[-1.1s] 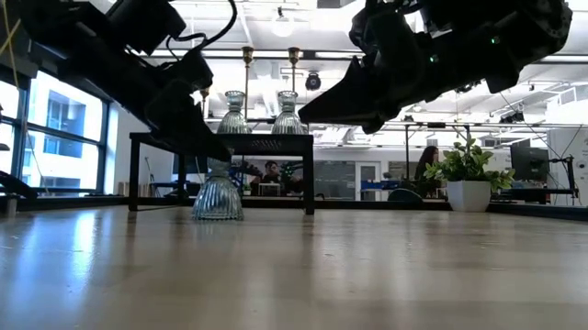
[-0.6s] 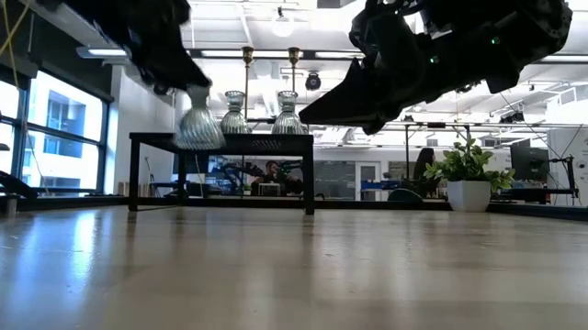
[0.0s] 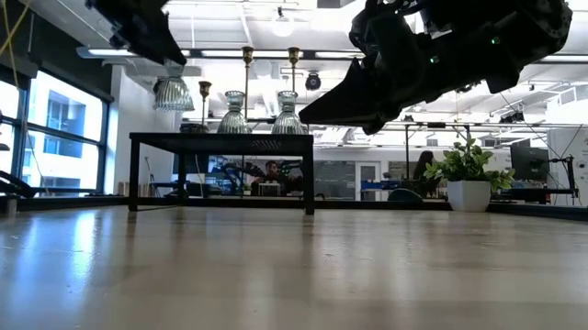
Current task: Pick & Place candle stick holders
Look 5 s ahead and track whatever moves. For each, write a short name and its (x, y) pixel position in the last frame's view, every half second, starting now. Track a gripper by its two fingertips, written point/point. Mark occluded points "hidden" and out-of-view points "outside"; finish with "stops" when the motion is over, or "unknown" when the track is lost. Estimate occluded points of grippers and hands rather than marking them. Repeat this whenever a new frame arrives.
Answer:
ribbed glass candlestick holder: (174, 86) (177, 96) (181, 107) (183, 113) stops
robot's left gripper: (179, 65)/(186, 62) (182, 94)/(190, 91) (186, 99)/(195, 96) (184, 94)/(195, 92) (180, 52)/(184, 47) (176, 73)/(176, 73) (165, 83)/(165, 83) (155, 83)/(155, 83) stops
robot's right gripper: (301, 117)/(301, 117) (301, 117)/(302, 117) (302, 117)/(302, 117) (302, 117)/(302, 117) (308, 126)/(308, 126) (402, 108)/(402, 108) (438, 86)/(438, 86) (446, 88)/(446, 88) (446, 100)/(446, 100) stops

